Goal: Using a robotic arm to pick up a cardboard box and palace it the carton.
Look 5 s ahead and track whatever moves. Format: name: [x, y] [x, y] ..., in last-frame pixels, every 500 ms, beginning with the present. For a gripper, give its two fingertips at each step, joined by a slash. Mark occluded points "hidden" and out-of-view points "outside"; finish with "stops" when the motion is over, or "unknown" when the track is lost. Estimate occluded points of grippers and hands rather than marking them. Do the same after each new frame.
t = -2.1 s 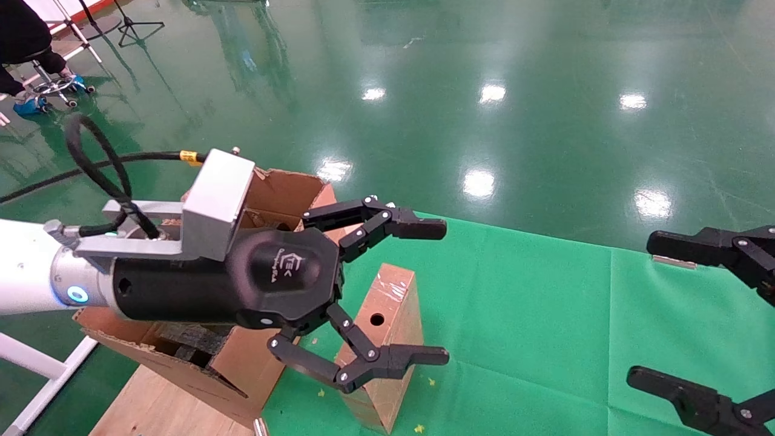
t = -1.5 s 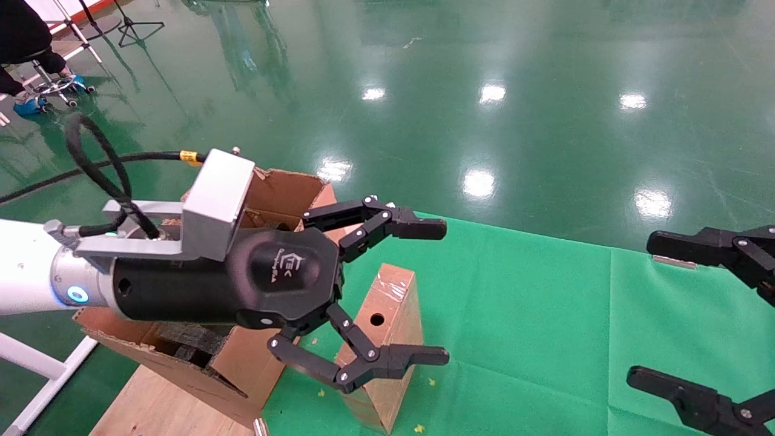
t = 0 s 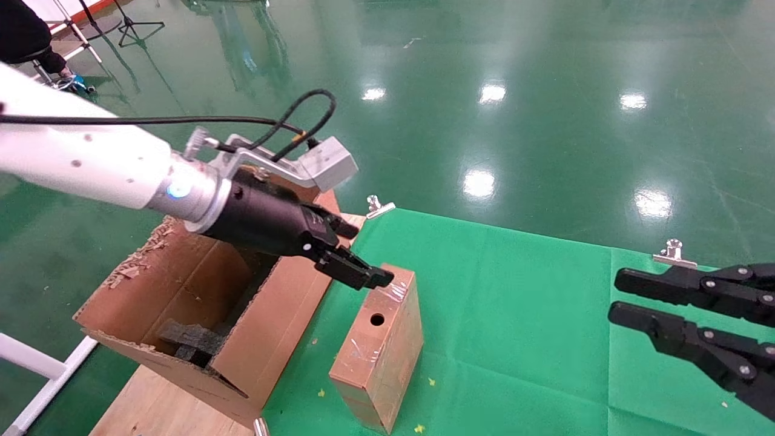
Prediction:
small brown cardboard box: [380, 348] [380, 348] [380, 348] [381, 348] [381, 348] [368, 306] [339, 195] [194, 162] [170, 247] [178, 275] [189, 285]
robot's left gripper: [394, 284]/[371, 243] [404, 328]/[374, 289] [407, 352]/[378, 310] [409, 347]/[382, 305] [408, 348]/[383, 309] [405, 335]/[388, 310] [368, 213]/[359, 203] [232, 141]/[222, 132] [184, 212]/[175, 206] [179, 252]/[170, 246] [188, 274]/[180, 270]
robot's right gripper: [733, 353]/[738, 314] [732, 337]/[733, 328] [732, 335]/[733, 329] [732, 336]/[733, 328] [733, 351]/[738, 315] [747, 386]/[757, 294] [766, 412]/outside [771, 418]/outside stops

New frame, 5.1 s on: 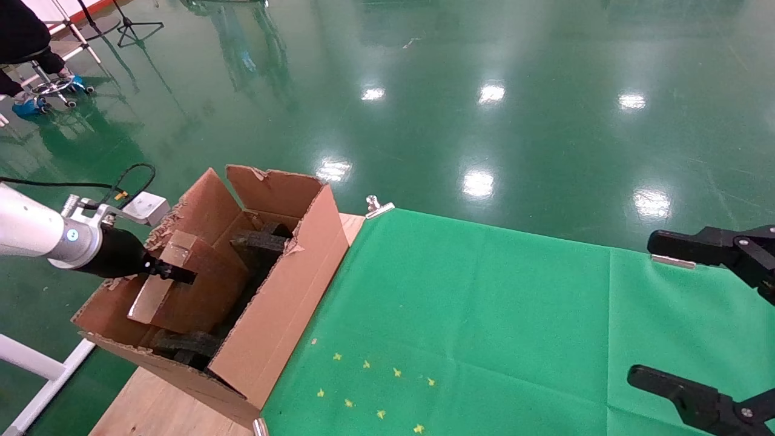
small brown cardboard box: [191, 287] [193, 285] [241, 317] stops
robot's left gripper: [188, 275]/[180, 271] [189, 276]/[178, 271] [200, 254]/[179, 241] [209, 202]/[182, 178] [260, 207]/[236, 178] [334, 221]/[316, 185] [389, 247]/[376, 197] [427, 293]/[421, 217] [442, 354]/[444, 243] [442, 351]/[443, 242] [441, 346]/[442, 240]

